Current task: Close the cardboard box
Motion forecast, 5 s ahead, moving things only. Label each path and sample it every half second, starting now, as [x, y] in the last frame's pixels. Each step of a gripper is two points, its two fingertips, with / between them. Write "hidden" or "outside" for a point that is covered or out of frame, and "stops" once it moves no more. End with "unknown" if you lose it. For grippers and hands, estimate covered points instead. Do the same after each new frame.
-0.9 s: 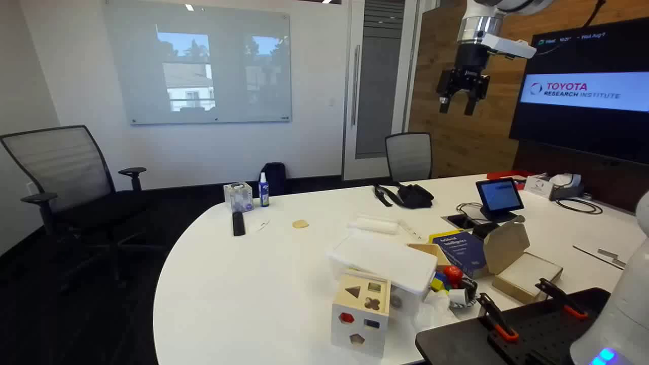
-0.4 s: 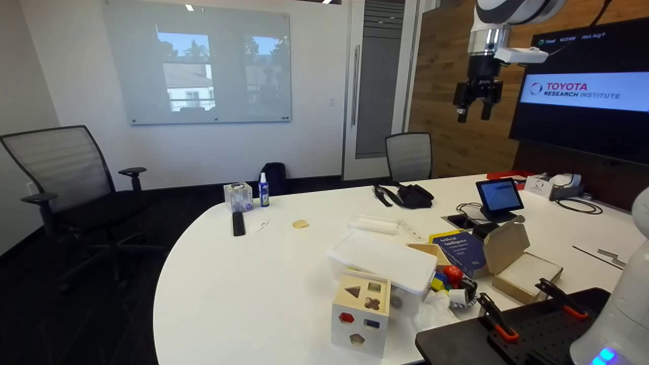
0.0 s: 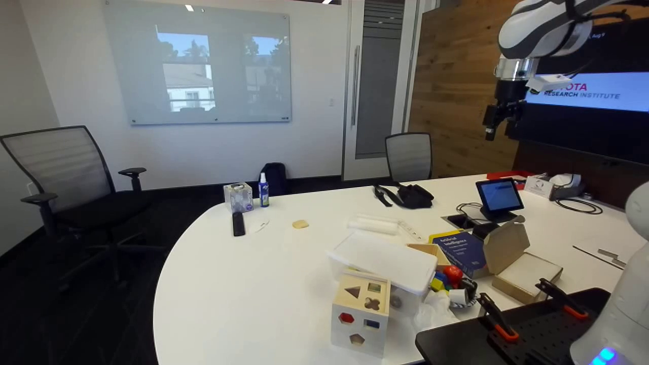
brown cardboard box: [519, 264] [519, 264] [519, 264] [519, 264] [519, 264] [520, 264] [522, 264] [525, 268] [528, 274] stops
gripper: [506, 135]/[489, 140] [499, 163]/[484, 168] [493, 187]/[479, 192] [502, 207]/[488, 212] [494, 219]/[480, 224] [494, 233]/[482, 238] [509, 233]/[496, 237] [521, 235]/[506, 239] [537, 252]/[521, 258] [544, 258]/[526, 266] [539, 268]/[520, 276]

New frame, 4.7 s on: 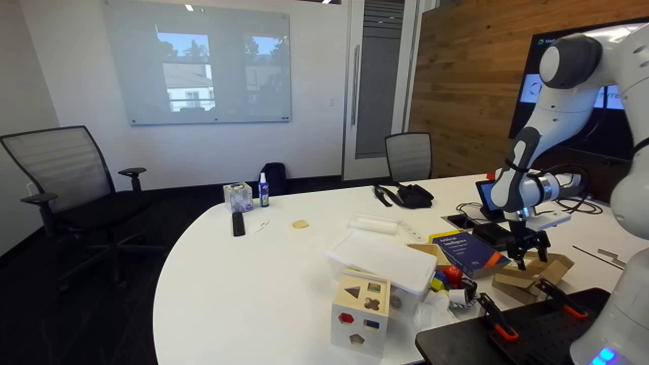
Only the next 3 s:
gripper: [542, 261]/[523, 269] [536, 271]/[516, 279] [533, 273]/[512, 280] [533, 273]/[513, 281] [528, 265]/[509, 272] [522, 228]/[504, 235] [515, 191]/[496, 197]

